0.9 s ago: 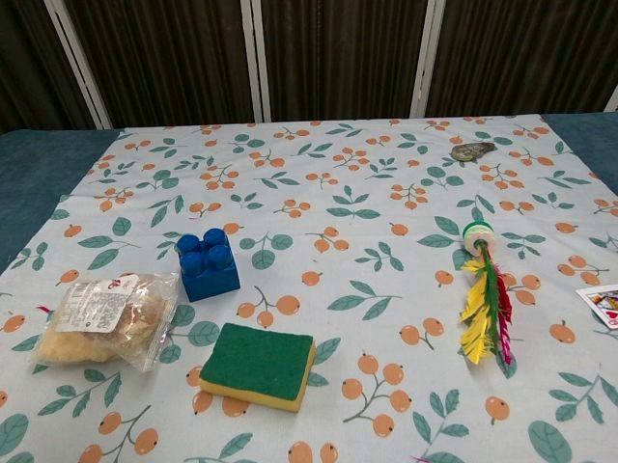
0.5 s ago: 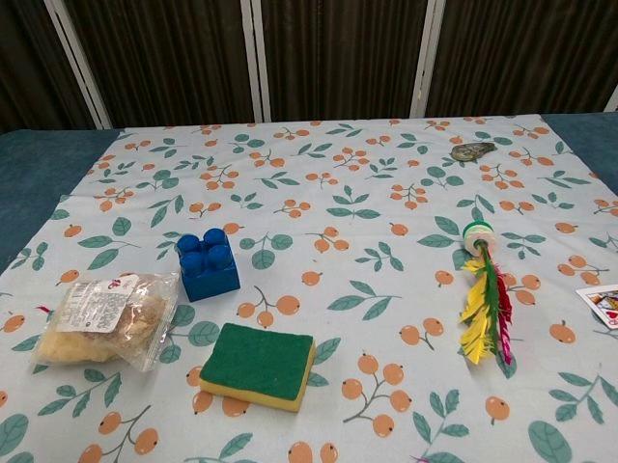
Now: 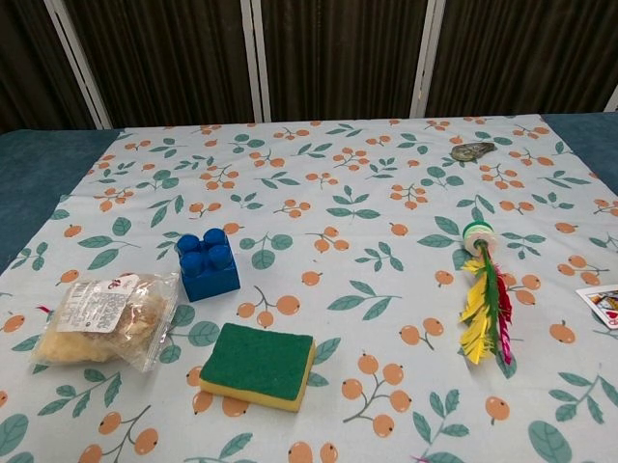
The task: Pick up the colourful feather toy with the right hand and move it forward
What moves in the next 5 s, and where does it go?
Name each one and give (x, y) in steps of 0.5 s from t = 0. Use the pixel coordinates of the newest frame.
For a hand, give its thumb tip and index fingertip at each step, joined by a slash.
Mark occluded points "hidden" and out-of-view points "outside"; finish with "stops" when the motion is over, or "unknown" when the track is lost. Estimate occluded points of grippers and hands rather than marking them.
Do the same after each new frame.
colourful feather shuttlecock: (486, 294) (486, 294) (486, 294) (486, 294) (486, 294) (486, 294) (484, 297) (487, 305) (486, 293) (484, 250) (494, 211)
right robot hand: outside (616, 292)/(576, 231) (562, 322)/(524, 269) (523, 339)/(488, 292) (519, 346)/(481, 299) (501, 342)/(476, 305) (496, 338)/(483, 315) (492, 336)/(488, 323) (484, 319)/(482, 309) (479, 251)/(479, 242) (504, 181)/(506, 173)

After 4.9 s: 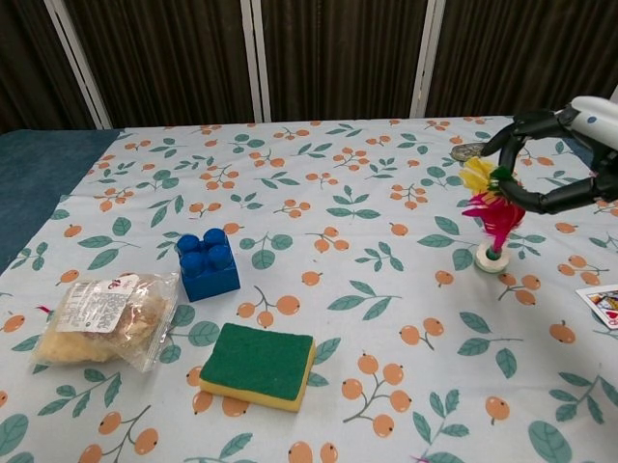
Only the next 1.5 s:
colourful feather shuttlecock: (493, 212) (496, 204) (497, 198) (493, 200)
right robot hand: (500, 185)/(503, 176) (521, 166)/(517, 159) (545, 149)/(537, 128) (574, 139)/(576, 57)

